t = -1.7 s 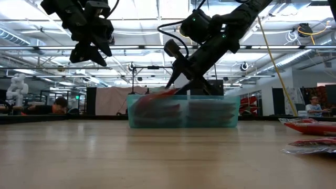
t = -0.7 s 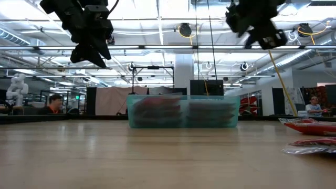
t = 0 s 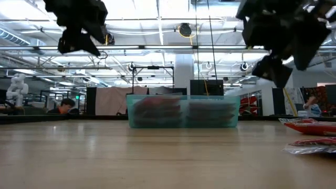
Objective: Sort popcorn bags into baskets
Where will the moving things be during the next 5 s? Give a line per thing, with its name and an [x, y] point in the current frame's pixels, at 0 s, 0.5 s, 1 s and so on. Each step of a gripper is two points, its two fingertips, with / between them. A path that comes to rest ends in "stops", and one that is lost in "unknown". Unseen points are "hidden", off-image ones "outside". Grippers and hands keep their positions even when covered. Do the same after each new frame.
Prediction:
red popcorn bag: [314, 127] [315, 127] [301, 116] [266, 89] [239, 56] [216, 19] [198, 1] [178, 1] hidden hidden hidden
robot's left gripper: [100, 56]/[105, 45] [116, 52]/[123, 36] [123, 49]/[131, 32] [137, 45]/[145, 29] [150, 42]/[162, 20] [167, 7]/outside [177, 14]/outside [175, 5]/outside outside outside outside
robot's right gripper: [298, 67]/[280, 85] [308, 111]/[287, 123] [312, 128]/[308, 130] [263, 63]/[263, 63] outside outside outside outside outside outside outside

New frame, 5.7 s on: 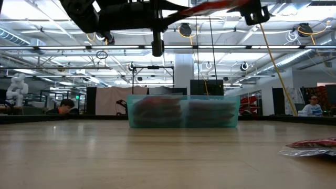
red popcorn bag: [213, 7] [209, 4] [215, 7] [206, 5] [193, 35] [198, 71] [207, 85] [211, 89] [212, 95] [213, 98] [213, 98]
robot's left gripper: [193, 13]/[193, 11] [195, 6]/[194, 4] [193, 18]/outside [166, 19]/outside [126, 41]/[132, 26] [112, 53]/[119, 41] [112, 53]/[119, 42] [113, 52]/[120, 41] [117, 51]/[124, 39] [132, 40]/[140, 26] [184, 12]/outside
robot's right gripper: outside/[226, 10] outside/[215, 4] [217, 6]/[217, 7] [215, 9]/[215, 9] [194, 32]/[194, 33] [198, 65]/[199, 65] [208, 80]/[208, 81] [210, 83]/[214, 87] [212, 84]/[218, 91] [216, 73]/[222, 81] [226, 44]/[230, 54]

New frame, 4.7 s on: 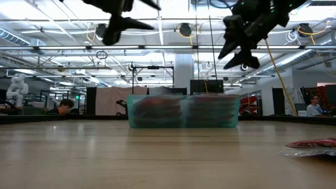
red popcorn bag: [316, 147] [316, 147] [316, 147] [316, 147] [316, 147] [316, 147] [313, 141] [310, 136] [295, 133] [290, 132] [292, 131]
robot's left gripper: [154, 29]/[160, 11] [209, 5]/outside [251, 29]/[267, 1] [288, 72]/[316, 44] [310, 108]/outside [246, 138]/[262, 137] [316, 109]/[331, 104] [257, 144]/[263, 144] [235, 121]/[241, 117] [236, 136]/[243, 134] [233, 136]/[240, 135]
robot's right gripper: [218, 59]/[223, 68] [230, 30]/[233, 43] [245, 20]/[246, 34] [242, 29]/[245, 42] [244, 39]/[247, 52] [241, 37]/[244, 50] [241, 39]/[244, 51] [245, 42]/[248, 54] [300, 57]/[309, 69] [307, 96]/[322, 111] [328, 114]/outside

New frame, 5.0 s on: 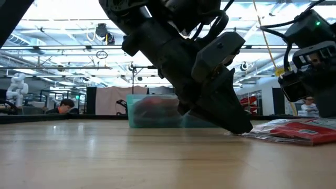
red popcorn bag: [292, 131] [266, 92] [239, 52] [212, 13] [196, 7] [195, 5] [198, 4] [205, 2] [209, 1] [208, 2] [176, 13]
robot's left gripper: [233, 136]/[240, 135] [211, 77]/[217, 69] [167, 19]/[173, 11] outside outside outside outside outside outside outside [162, 7]/[162, 6]
robot's right gripper: [328, 114]/outside [283, 77]/[283, 78] outside outside outside outside outside outside outside outside outside

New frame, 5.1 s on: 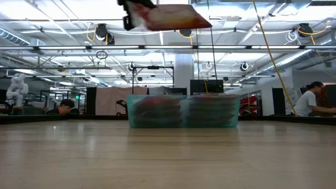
red popcorn bag: [168, 16] [144, 10] [138, 8] [173, 23] [177, 18] [194, 0] hidden hidden hidden hidden [154, 9]
robot's left gripper: [154, 9]/[154, 8] [127, 4]/[127, 2] [124, 3]/[124, 1] [120, 22]/[122, 7] [137, 5]/outside outside outside outside outside outside [145, 3]/outside
robot's right gripper: outside outside [153, 1]/[153, 9] [180, 16]/[180, 17] [187, 15]/[187, 16] outside outside outside/[182, 1] outside outside outside/[160, 0]

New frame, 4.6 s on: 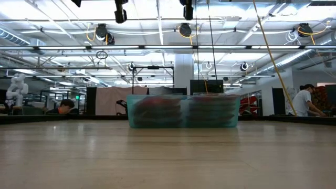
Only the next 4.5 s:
red popcorn bag: hidden [154, 9] [163, 49] [162, 69] [154, 84] [157, 93] [158, 95] [158, 100] stops
robot's left gripper: outside [143, 12]/[144, 1] [126, 42]/[132, 29] [125, 33]/[129, 22] [125, 28]/[128, 16] [124, 22]/[126, 9] [118, 7]/outside outside [119, 7]/outside [114, 11]/[114, 11]
robot's right gripper: outside [162, 7]/[162, 8] [169, 44]/[169, 45] [172, 65]/[172, 65] [161, 78]/[161, 78] [165, 84]/[167, 86] [167, 80]/[173, 87] [166, 67]/[171, 74] [175, 23]/[176, 29] [197, 16]/[197, 16]

